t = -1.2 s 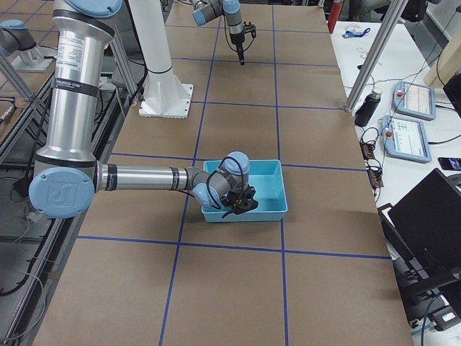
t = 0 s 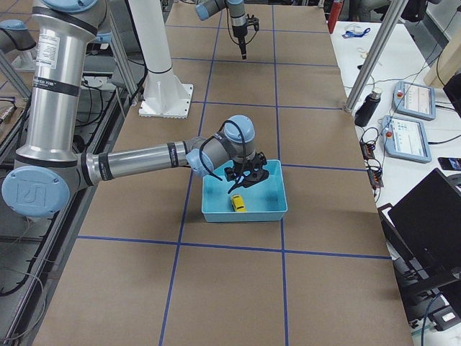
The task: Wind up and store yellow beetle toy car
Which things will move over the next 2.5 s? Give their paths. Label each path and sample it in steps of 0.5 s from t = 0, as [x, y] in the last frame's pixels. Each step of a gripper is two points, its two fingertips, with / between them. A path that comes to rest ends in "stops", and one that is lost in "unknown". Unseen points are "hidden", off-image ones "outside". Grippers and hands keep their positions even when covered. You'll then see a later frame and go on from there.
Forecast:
robot's left gripper: [245, 50]/[247, 59] [253, 41]/[255, 49] [265, 26]/[267, 35] [275, 15]/[275, 24] [281, 13]/[281, 20] [274, 7]/[274, 14]
robot's right gripper: [257, 172]/[236, 181] [255, 182]/[235, 196] [244, 199]/[228, 216] [236, 214]/[225, 235] [227, 228]/[222, 251] [224, 236]/[222, 261]

